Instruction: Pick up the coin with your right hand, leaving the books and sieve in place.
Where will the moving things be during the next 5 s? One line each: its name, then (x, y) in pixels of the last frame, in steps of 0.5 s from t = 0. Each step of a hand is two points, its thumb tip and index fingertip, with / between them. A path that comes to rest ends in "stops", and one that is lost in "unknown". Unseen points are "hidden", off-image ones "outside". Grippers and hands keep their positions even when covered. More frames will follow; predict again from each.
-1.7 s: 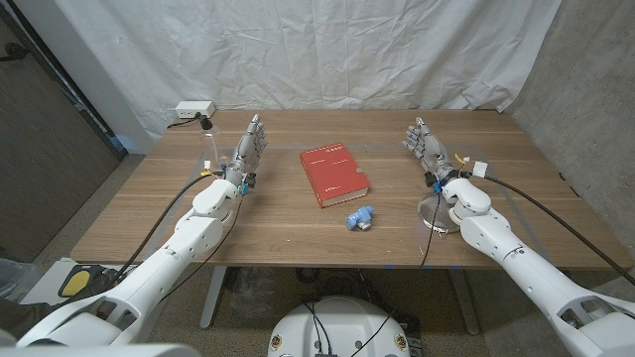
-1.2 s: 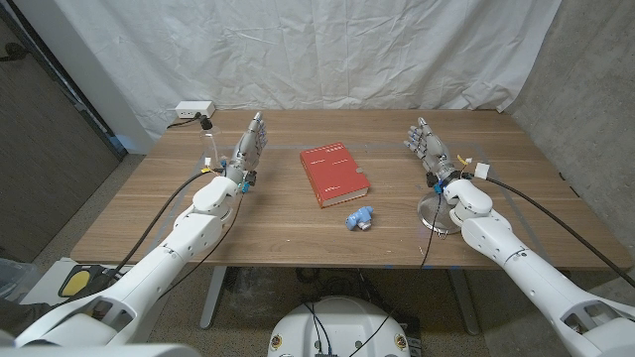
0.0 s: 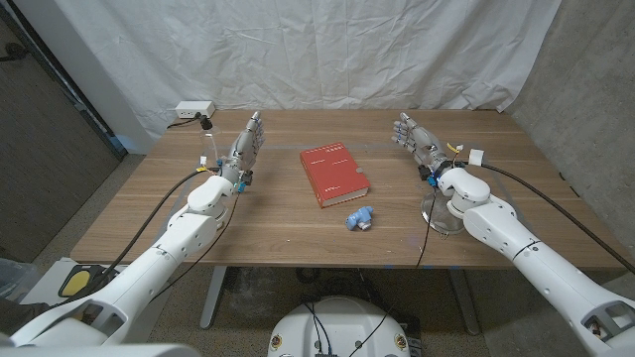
right robot hand: (402, 113)/(395, 123) (396, 118)/(391, 127) (391, 122)/(387, 131) (387, 126)/(386, 135) (386, 129)/(386, 139) (384, 133)/(385, 143) (382, 137)/(384, 147) (380, 143)/(383, 153) (379, 147)/(383, 157) stops

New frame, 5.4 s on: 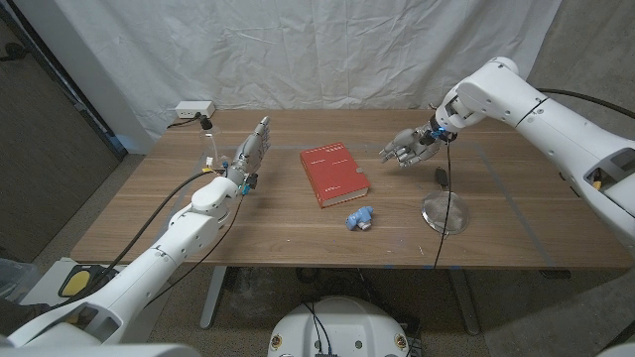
right robot hand: (379, 154)/(383, 162) (380, 157)/(383, 166) (379, 159)/(382, 168) (374, 159)/(377, 167) (373, 162)/(375, 170) (369, 163)/(372, 172) (366, 164)/(370, 172) (364, 165)/(369, 173) (361, 165)/(368, 174) stops

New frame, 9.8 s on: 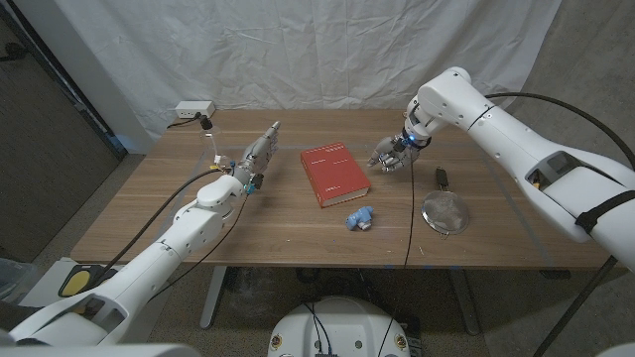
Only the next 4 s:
small metal coin: (369, 165) (369, 156) (368, 148) (369, 138) (372, 125) (372, 113) (374, 101) (372, 93) (370, 86)
right robot hand: (368, 163)/(371, 166) (368, 154)/(370, 157) (367, 145)/(370, 149) (368, 135)/(370, 139) (371, 123)/(373, 126) (372, 110)/(374, 114) (373, 97)/(375, 102) (371, 89)/(373, 94) (369, 82)/(370, 87)

